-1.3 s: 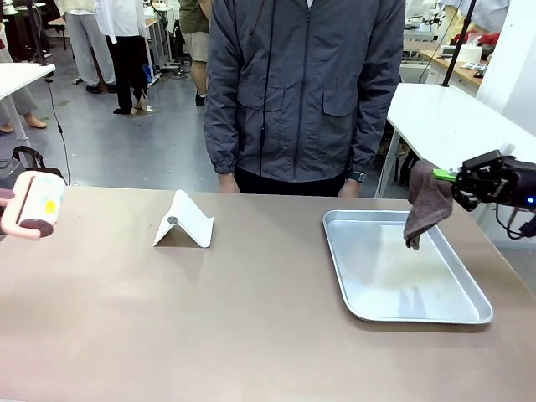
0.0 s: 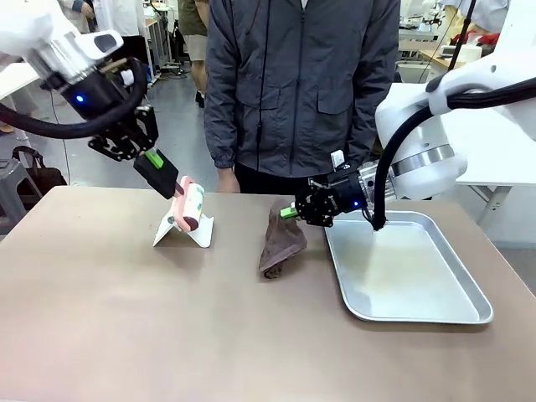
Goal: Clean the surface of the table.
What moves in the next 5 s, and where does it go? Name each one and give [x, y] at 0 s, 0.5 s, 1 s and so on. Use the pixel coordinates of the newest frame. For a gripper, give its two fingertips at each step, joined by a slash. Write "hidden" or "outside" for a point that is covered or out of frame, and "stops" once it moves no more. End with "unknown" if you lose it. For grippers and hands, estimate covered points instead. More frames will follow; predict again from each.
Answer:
pink lint roller with black handle: [174, 193] [187, 199] [190, 199] [187, 201] [186, 204] [189, 204] [191, 206] [192, 209] stops
brown cloth: [281, 240] [288, 245] [290, 246] [290, 246] [289, 248] [289, 250] stops
robot's left gripper: [162, 167]/[153, 172] [178, 175]/[169, 179] [181, 177]/[173, 181] [178, 179]/[170, 183] [176, 183]/[168, 187] [182, 180]/[174, 184] [183, 185]/[175, 189] [184, 189]/[176, 192] [192, 186]/[169, 196] [189, 186]/[164, 196] [183, 170]/[149, 185]
robot's right gripper: [283, 218]/[282, 216] [302, 230]/[301, 228] [303, 231]/[301, 229] [302, 231]/[301, 229] [302, 234]/[301, 233] [303, 237]/[302, 235] [305, 238]/[303, 236] [304, 238]/[303, 236] [306, 241]/[300, 234] [310, 246]/[296, 230] [317, 251]/[295, 225]

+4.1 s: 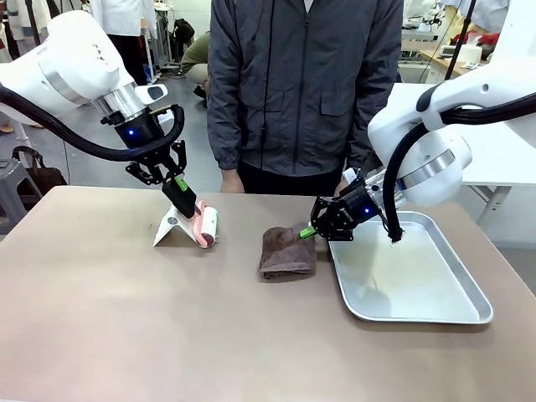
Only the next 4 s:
robot's left gripper: [193, 183]/[163, 196] [189, 183]/[161, 195] [183, 170]/[149, 185] [160, 154]/[128, 177] [104, 154]/[90, 187] [38, 154]/[43, 196] [30, 151]/[39, 195] stops
robot's right gripper: [310, 244]/[297, 229] [315, 249]/[295, 225] [317, 251]/[295, 225] [341, 245]/[322, 215] [393, 233]/[393, 192] [449, 221]/[464, 177] stops

